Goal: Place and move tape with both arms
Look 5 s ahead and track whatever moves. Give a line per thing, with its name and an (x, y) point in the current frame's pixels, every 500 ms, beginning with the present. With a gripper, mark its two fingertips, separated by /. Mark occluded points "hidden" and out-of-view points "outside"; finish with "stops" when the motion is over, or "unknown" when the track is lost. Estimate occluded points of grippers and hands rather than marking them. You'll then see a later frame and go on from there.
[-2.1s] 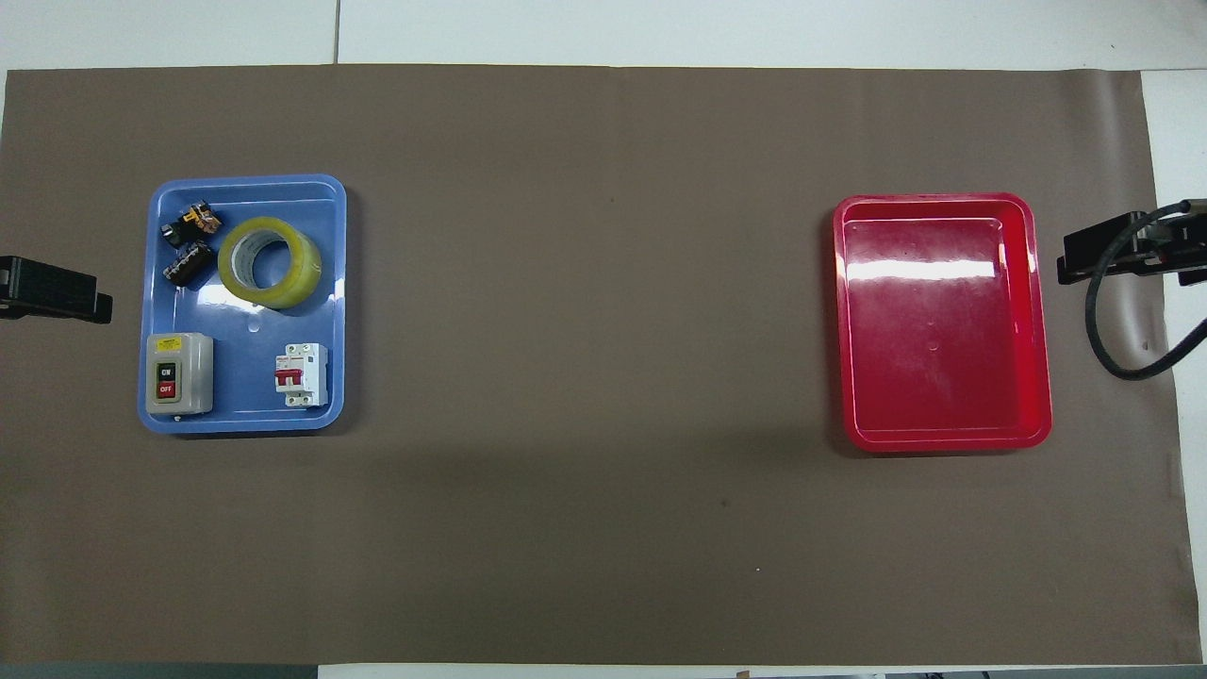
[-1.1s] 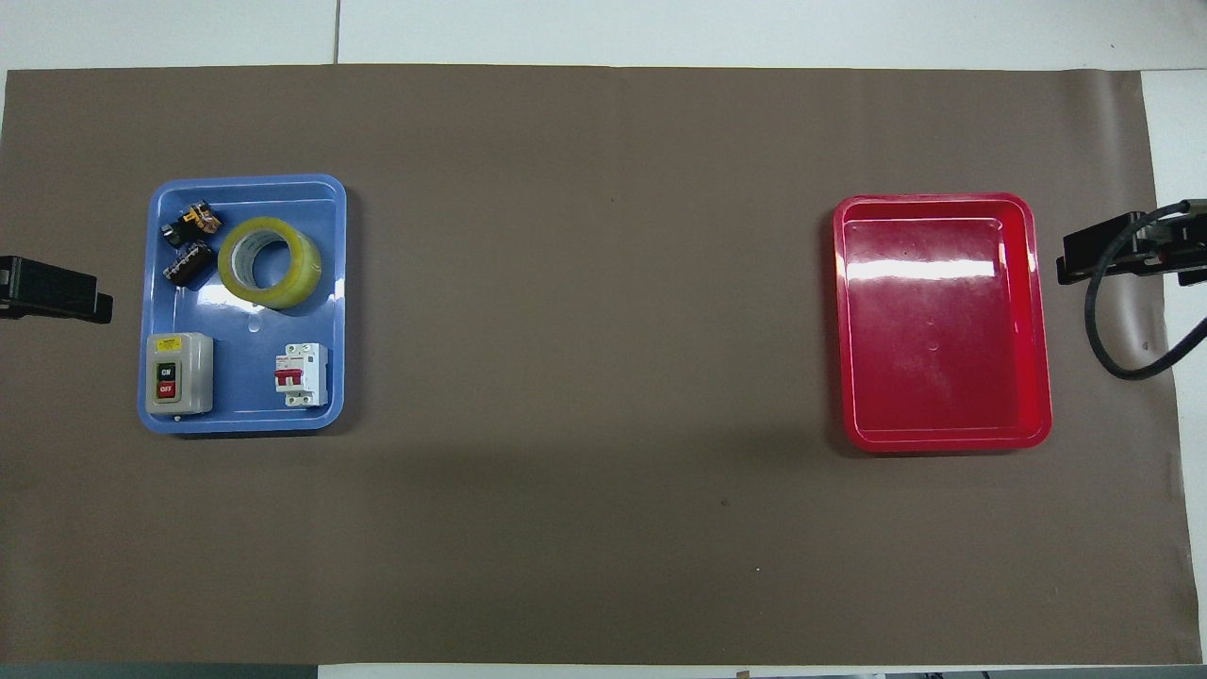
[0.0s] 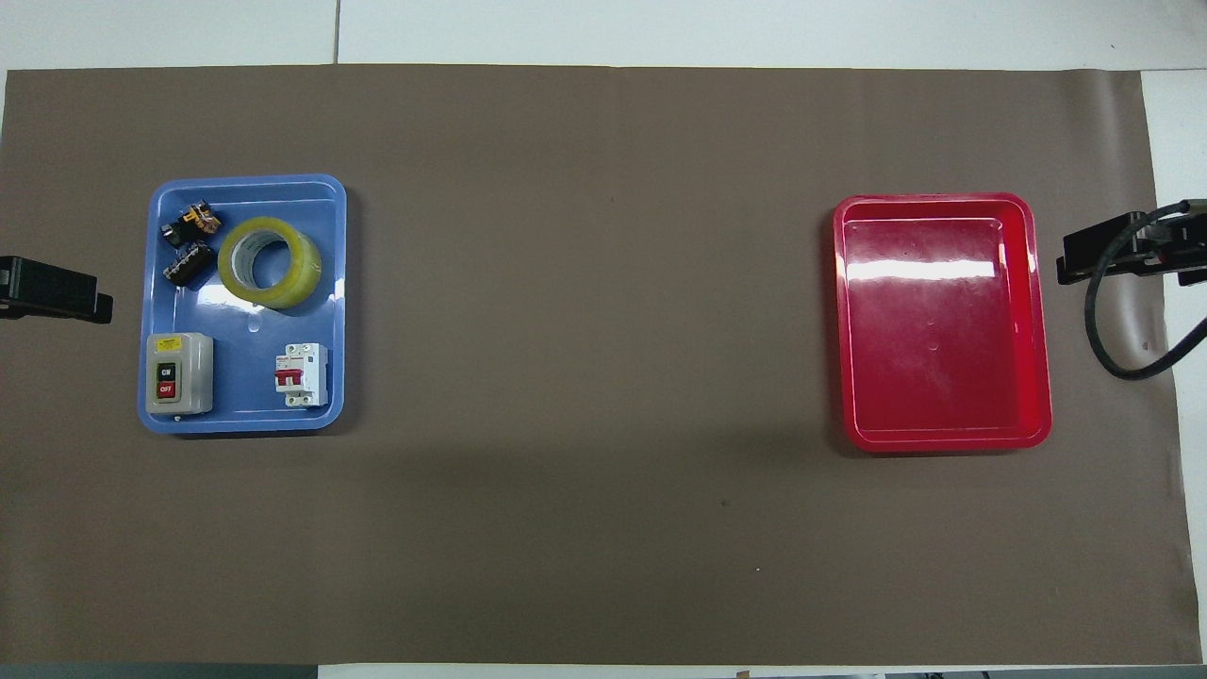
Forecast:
yellow tape roll: (270, 262) (270, 262) (270, 262) (270, 262) (270, 262) (270, 262) (270, 262) (270, 262) (281, 251) (358, 257) (512, 299)
robot's left gripper: (91, 306)/outside (93, 308)/outside (107, 278)/outside (176, 213)/(87, 216) (214, 219)/(138, 220) (237, 243)/(168, 245) (260, 253)/(195, 259) (245, 252)/(218, 255) (223, 249)/(207, 252) (330, 256)/(313, 260) (490, 303)/(474, 307)

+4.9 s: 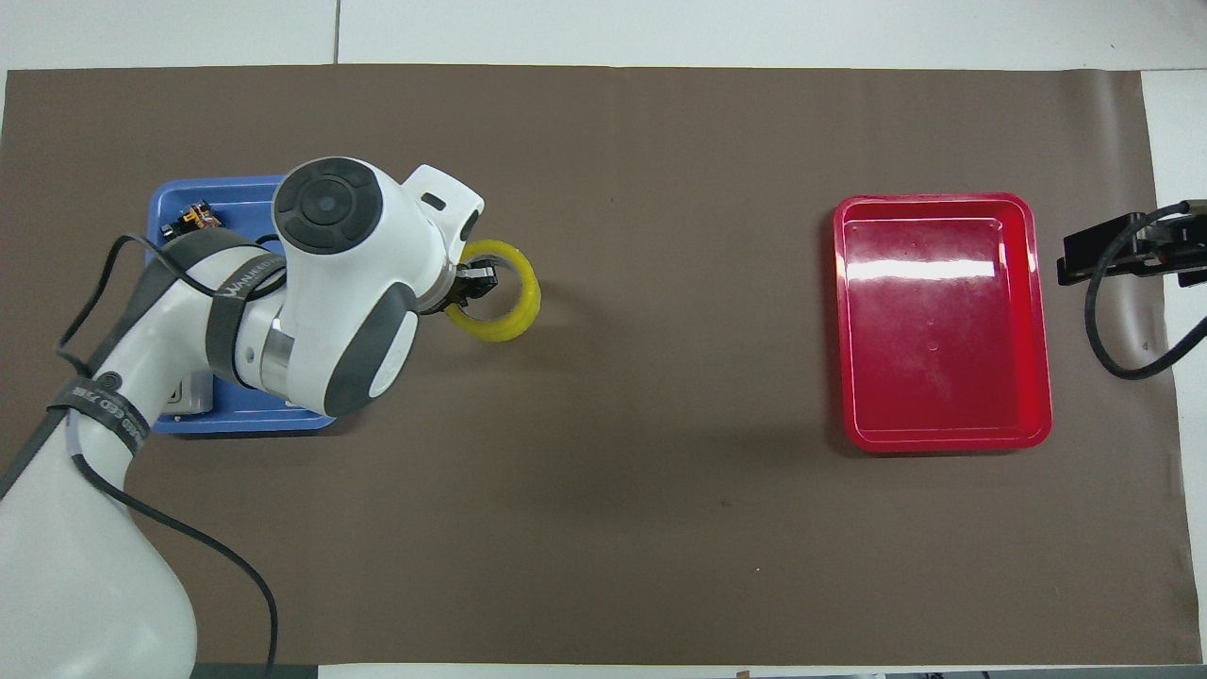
yellow tape roll: (490, 290) (574, 323) (605, 339) stops
robot's left gripper: (459, 292)/(443, 296) (549, 322)/(534, 326) (579, 339)/(563, 343) (589, 311)/(524, 330) (472, 260)/(396, 282) (283, 256)/(196, 268) (166, 262)/(67, 274) (122, 283)/(18, 293) (111, 283)/(6, 291) (112, 290)/(7, 297) (110, 297)/(3, 304)
robot's right gripper: (1184, 271)/(1069, 270) (1185, 271)/(1069, 270) (1186, 272)/(1071, 270) (1185, 272)/(1070, 272) (1164, 283)/(1053, 285) (923, 272)/(831, 285) (717, 301)/(642, 315) (658, 318)/(592, 332) (668, 326)/(605, 342) (669, 334)/(610, 349) (645, 339)/(630, 343)

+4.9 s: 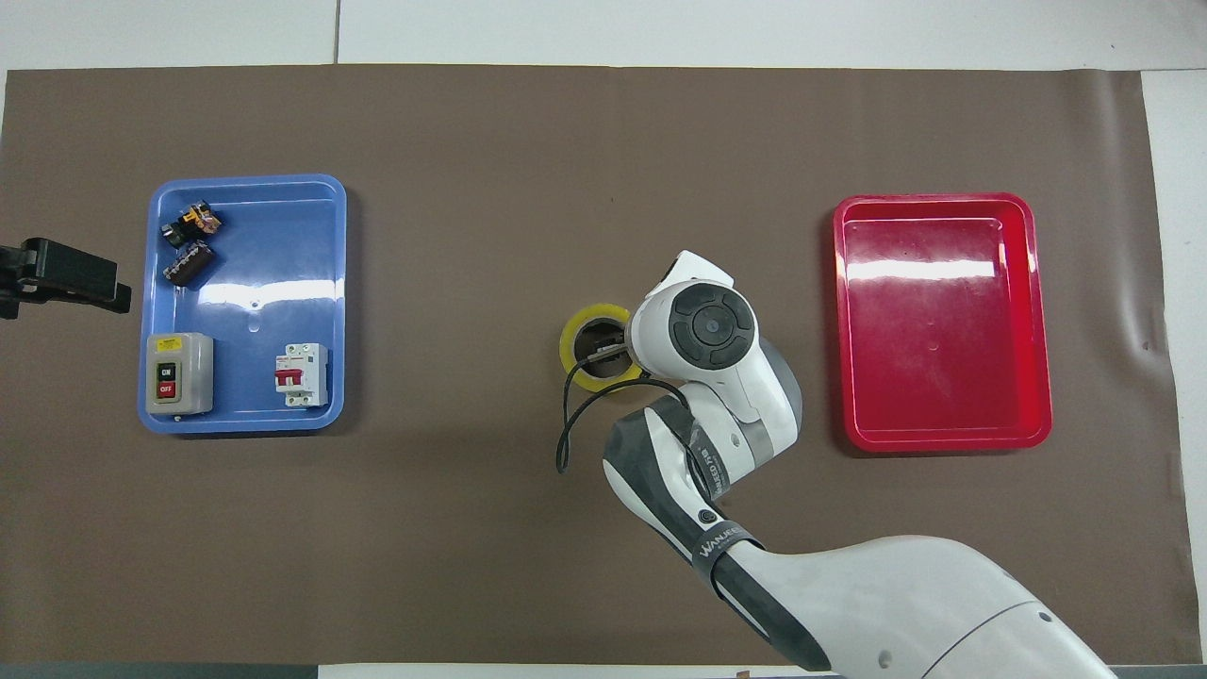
yellow tape roll: (603, 347) (634, 320) (824, 265) (946, 279) (944, 305) (942, 322) stops
robot's left gripper: (111, 297)/(4, 304) (87, 301)/outside (95, 289)/outside (112, 281)/(7, 288) (123, 290)/(20, 296) (126, 288)/(23, 294) (124, 290)/(21, 296) (120, 291)/(16, 297) (120, 291)/(16, 297) (128, 290)/(25, 296) (130, 293)/(27, 299)
robot's right gripper: (646, 338)/(629, 343) (674, 313)/(658, 317) (879, 253)/(862, 258) (988, 264)/(973, 271) (982, 298)/(967, 305) (981, 304)/(966, 311) (1001, 297)/(957, 316) (1039, 265)/(962, 275) (1143, 271)/(1044, 262) (1190, 296)/(1081, 274) (1162, 297)/(1044, 290)

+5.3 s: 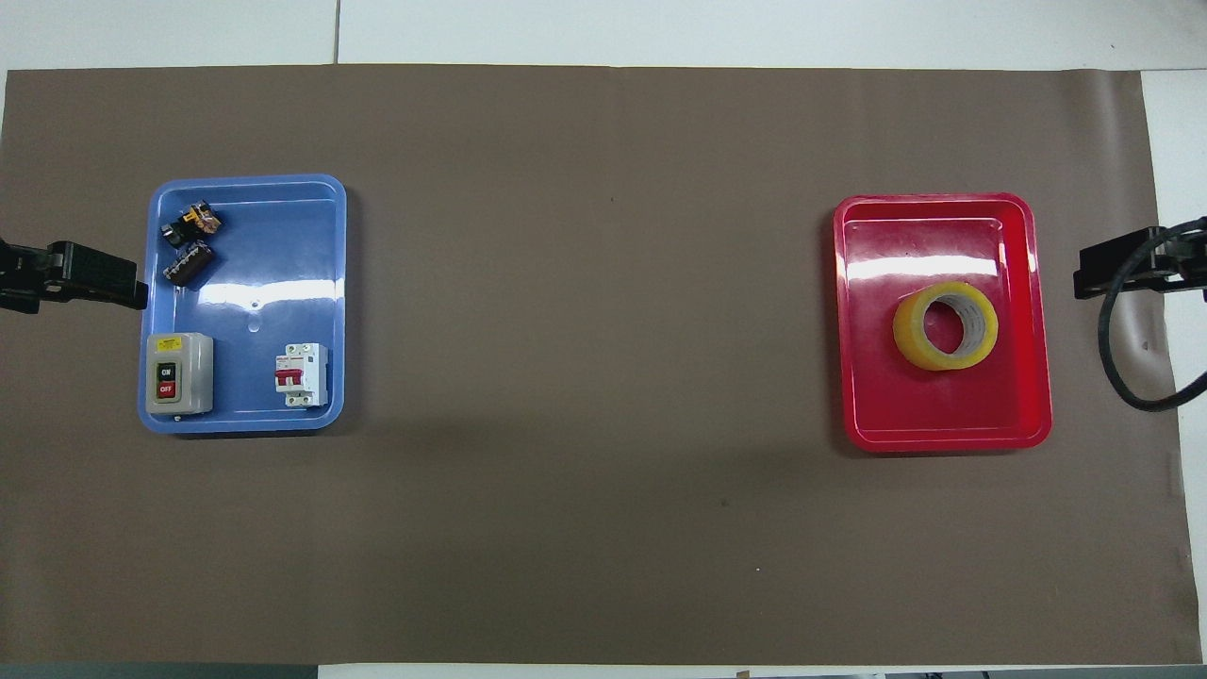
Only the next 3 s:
robot's right gripper: outside/(1087, 283) (1192, 280)/(1071, 281) stops

